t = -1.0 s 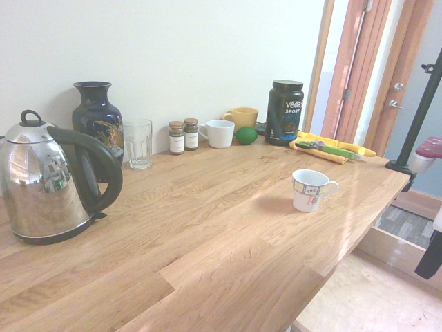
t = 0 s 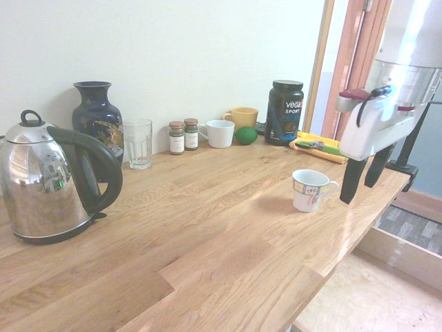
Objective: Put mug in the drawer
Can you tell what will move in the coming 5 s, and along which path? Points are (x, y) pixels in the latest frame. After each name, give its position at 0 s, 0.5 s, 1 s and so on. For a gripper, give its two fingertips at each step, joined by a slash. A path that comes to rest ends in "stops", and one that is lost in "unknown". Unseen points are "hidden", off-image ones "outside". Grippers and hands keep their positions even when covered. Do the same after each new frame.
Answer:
white patterned mug: (310, 190) (310, 190) (311, 190) (312, 191) (314, 192) (315, 193) (315, 193) (317, 194) (323, 196) (335, 194) (368, 192)
robot gripper with black fingers: (345, 202)/(369, 186) (307, 179)/(334, 167) (292, 192)/(319, 180) (291, 205)/(319, 193) (291, 216)/(319, 202) (294, 217)/(316, 206) (299, 214)/(310, 208) (304, 211)/(309, 208) (310, 208)/(315, 206) (323, 203)/(327, 200) (357, 201)/(362, 198)

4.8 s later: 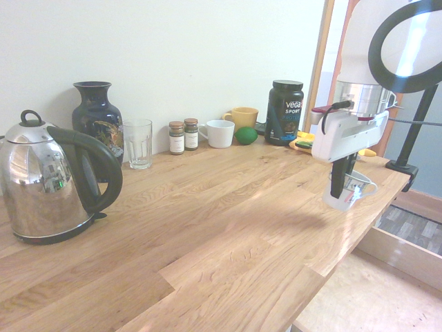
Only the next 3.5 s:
white patterned mug: (347, 190) (400, 195) (424, 241) (433, 290) (425, 315) (417, 315) (412, 314) (408, 313)
robot gripper with black fingers: (335, 198)/(340, 194) (391, 206)/(396, 202) (421, 253)/(426, 248) (432, 302)/(436, 296) (421, 326)/(425, 320) (410, 327)/(415, 320) (404, 326)/(411, 316) (399, 325)/(406, 313)

